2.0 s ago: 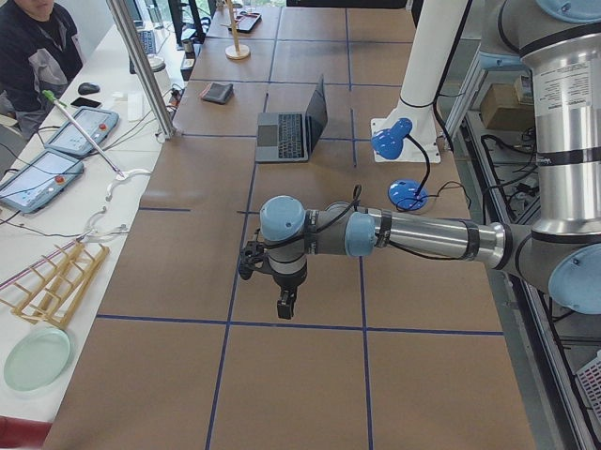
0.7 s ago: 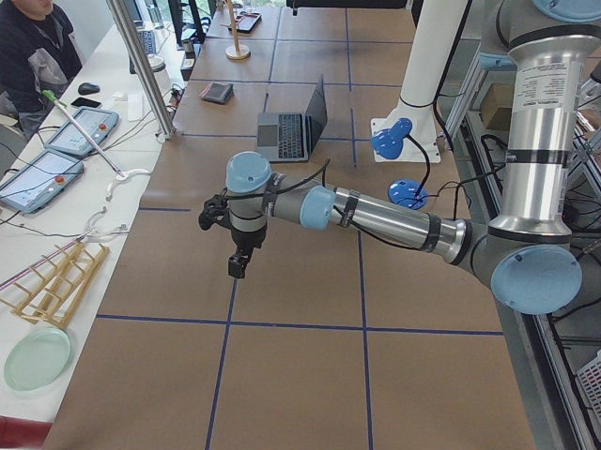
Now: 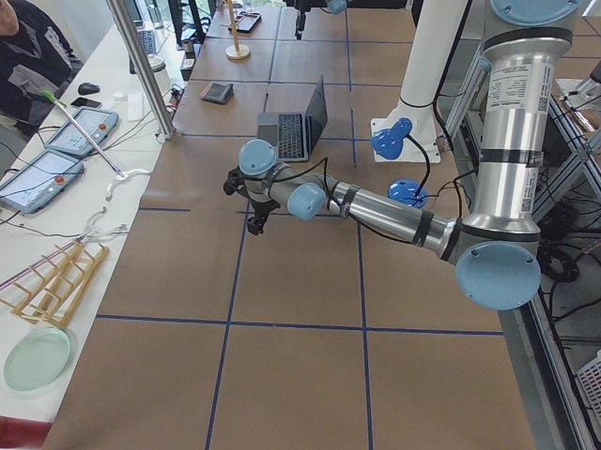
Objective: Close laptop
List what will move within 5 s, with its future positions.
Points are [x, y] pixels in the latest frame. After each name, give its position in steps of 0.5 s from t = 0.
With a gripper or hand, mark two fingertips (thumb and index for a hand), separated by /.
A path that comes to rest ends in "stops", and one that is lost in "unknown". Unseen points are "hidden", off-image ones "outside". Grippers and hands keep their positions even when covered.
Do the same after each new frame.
robot's left gripper: [260, 232]/[275, 208] [287, 209]/[300, 187] [314, 181]/[321, 160] [328, 161]/[328, 160] [335, 141]/[335, 141] [332, 129]/[332, 129] [330, 124]/[330, 124] [331, 121]/[331, 121] [328, 122]/[328, 122] [318, 121]/[318, 121] [301, 121]/[301, 121]
robot's right gripper: [299, 38]/[297, 35] [313, 54]/[311, 52] [328, 71]/[327, 69] [339, 80]/[339, 80] [339, 83]/[339, 83] [336, 83]/[336, 83] [330, 81]/[330, 81] [321, 79]/[321, 79] [311, 76]/[311, 76] [302, 77]/[302, 77] [293, 80]/[293, 80]

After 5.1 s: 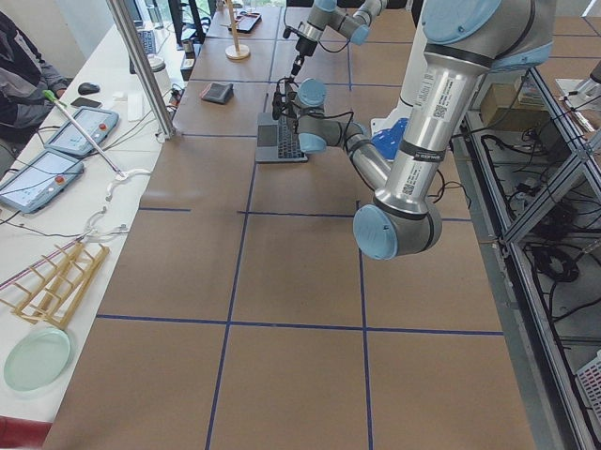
person's hand: outside outside outside outside outside outside [58, 81]/[64, 85] outside [62, 5]/[56, 1] stops
robot's left gripper: [298, 122]/[298, 121] [279, 131]/[279, 131] [265, 141]/[265, 140] [259, 155]/[259, 155] [259, 157]/[259, 155] [255, 174]/[257, 158] [243, 206]/[253, 188] [238, 261]/[251, 236] [261, 303]/[272, 272] [287, 322]/[295, 289] [284, 320]/[293, 288]
robot's right gripper: [291, 81]/[291, 81] [281, 85]/[281, 85] [271, 93]/[271, 93] [265, 103]/[265, 103] [262, 100]/[262, 100] [258, 85]/[260, 81] [260, 48]/[262, 39] [284, 14]/[283, 6] [302, 3]/outside stops

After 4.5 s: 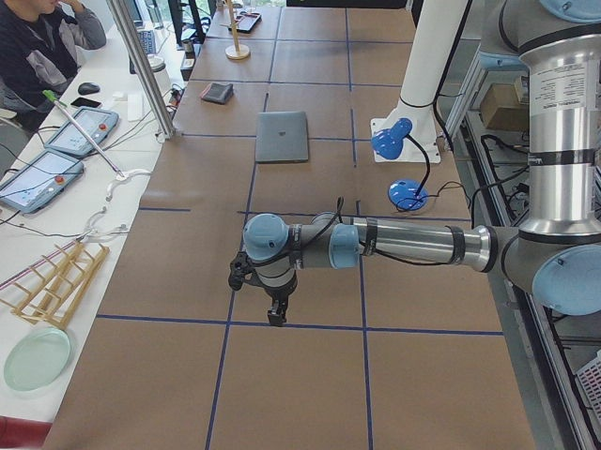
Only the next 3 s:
person's hand: [64, 4]/[57, 1] [60, 5]/[53, 1] [56, 6]/[49, 2] [52, 7]/[46, 2] stops

